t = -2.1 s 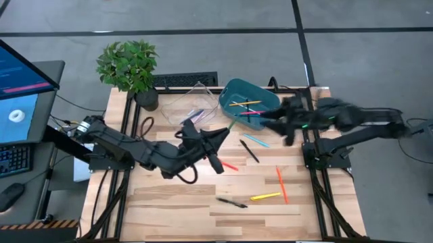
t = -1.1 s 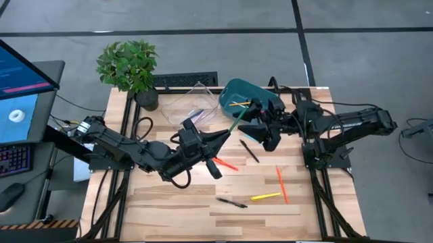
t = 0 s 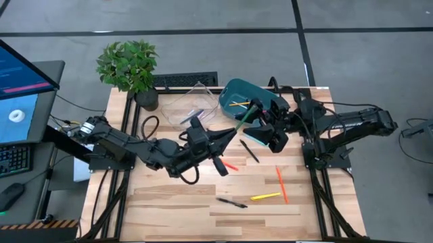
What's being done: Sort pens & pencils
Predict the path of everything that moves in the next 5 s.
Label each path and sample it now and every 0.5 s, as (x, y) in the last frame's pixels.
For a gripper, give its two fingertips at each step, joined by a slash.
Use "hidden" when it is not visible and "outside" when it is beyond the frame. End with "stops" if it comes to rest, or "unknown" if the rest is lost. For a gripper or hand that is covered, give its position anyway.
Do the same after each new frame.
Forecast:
green pencil: (244, 119) (247, 117) (243, 115) (234, 113) (240, 113) (246, 113) (248, 116) stops
robot's left gripper: (235, 130)/(235, 131) (238, 128)/(239, 129) (237, 126)/(237, 127) (221, 119)/(229, 126) (190, 106)/(198, 111) (193, 113)/(200, 118) (205, 131)/(210, 138) (222, 151)/(226, 157) (226, 154)/(231, 159) (229, 154)/(233, 160) (234, 153)/(235, 163)
robot's right gripper: (244, 130)/(236, 116) (243, 126)/(236, 113) (239, 119)/(239, 118) (238, 96)/(238, 95) (249, 92)/(250, 91) (250, 107)/(252, 104) (253, 103)/(261, 95) (278, 141)/(287, 135) (279, 172)/(289, 167) (278, 180)/(288, 174) (279, 181)/(288, 175)

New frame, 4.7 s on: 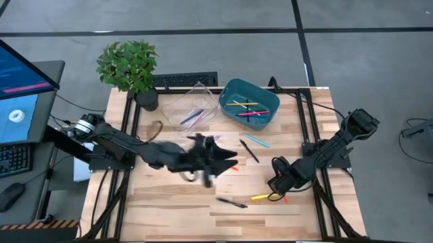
orange pencil: (281, 185) (281, 183) (281, 181) (280, 180) (276, 182) (272, 184) (268, 184) (268, 178) (258, 192) stops
robot's left gripper: (237, 156)/(238, 163) (234, 155)/(237, 164) (234, 155)/(237, 163) (233, 152)/(234, 161) (232, 151)/(234, 160) (232, 151)/(234, 160) (233, 152)/(234, 161) (232, 151)/(233, 160) (231, 149)/(232, 158) (228, 153)/(229, 161) (227, 155)/(229, 163)
robot's right gripper: (278, 181)/(288, 175) (278, 181)/(288, 174) (280, 179)/(281, 178) (274, 172)/(274, 172) (271, 173)/(272, 172) (272, 188)/(273, 182) (271, 186)/(273, 179) (271, 178)/(271, 178) (262, 168)/(262, 168) (258, 194)/(257, 188) (256, 194)/(257, 185)

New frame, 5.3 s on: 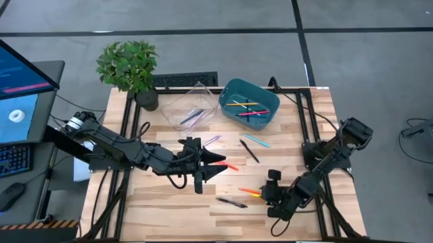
orange pencil: (257, 192) (257, 192) (257, 192) (258, 192) (258, 190) (256, 182) (255, 177) (253, 176) (251, 174) (251, 172) (249, 175)
robot's right gripper: (259, 196)/(260, 188) (259, 197)/(260, 189) (259, 189)/(260, 181) (266, 195)/(268, 188) (266, 191)/(267, 184) (259, 182)/(260, 174) (262, 175)/(262, 168) (260, 177)/(260, 170) (257, 176)/(258, 171) stops

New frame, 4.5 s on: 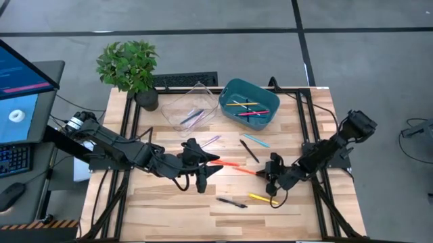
orange pencil: (251, 172) (249, 175) (247, 178) (248, 179) (248, 177) (250, 173) (253, 156) (251, 119) (251, 103) (246, 112) (249, 118)
robot's right gripper: (258, 175)/(258, 174) (257, 175)/(257, 174) (257, 190)/(258, 183) (258, 188)/(260, 179) (260, 178)/(261, 177) (261, 179)/(261, 178) (262, 164)/(262, 163) (261, 125)/(261, 124) (260, 107)/(261, 106) (255, 103)/(259, 97) (270, 111)/(274, 103)

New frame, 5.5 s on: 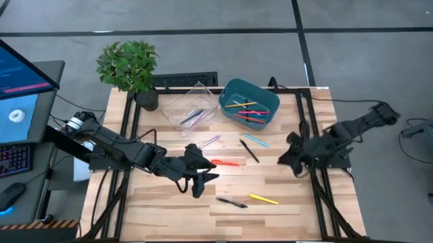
orange pen: (225, 163) (225, 163) (225, 163) (225, 163) (225, 163) (225, 163) (225, 163) (225, 163) (225, 163) (226, 161) (232, 150)
robot's left gripper: (217, 167)/(219, 175) (214, 176)/(216, 185) (210, 182)/(211, 191) (210, 177)/(212, 186) (216, 162)/(219, 170) (217, 166)/(219, 174) (221, 171)/(223, 179) (225, 161)/(227, 172) (225, 161)/(225, 171) (220, 167)/(221, 168) (231, 156)/(231, 157)
robot's right gripper: (278, 163)/(279, 159) (272, 185)/(273, 181) (270, 191)/(272, 186) (273, 181)/(275, 176) (267, 116)/(271, 111) (267, 116)/(270, 112) (278, 164)/(280, 160) (278, 181)/(282, 173) (280, 188)/(284, 180) stops

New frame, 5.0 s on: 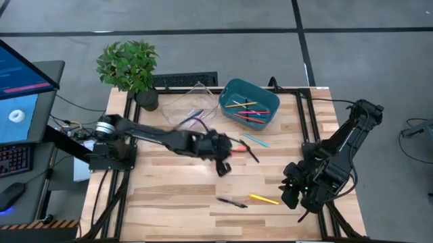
orange pen: (232, 150) hidden hidden (190, 122) stops
lilac pen: (208, 142) (208, 142) (208, 142) (208, 142) hidden (208, 142) (208, 142) hidden hidden (203, 128) (198, 119)
robot's left gripper: (231, 156)/(231, 157) (192, 108)/(193, 109) (188, 110)/(189, 111) (188, 110)/(194, 116) (214, 134)/(218, 144) (218, 138)/(222, 145) (211, 137)/(214, 144) (213, 148)/(213, 149) (228, 161)/(228, 161) (228, 134)/(228, 135) (207, 98)/(207, 99)

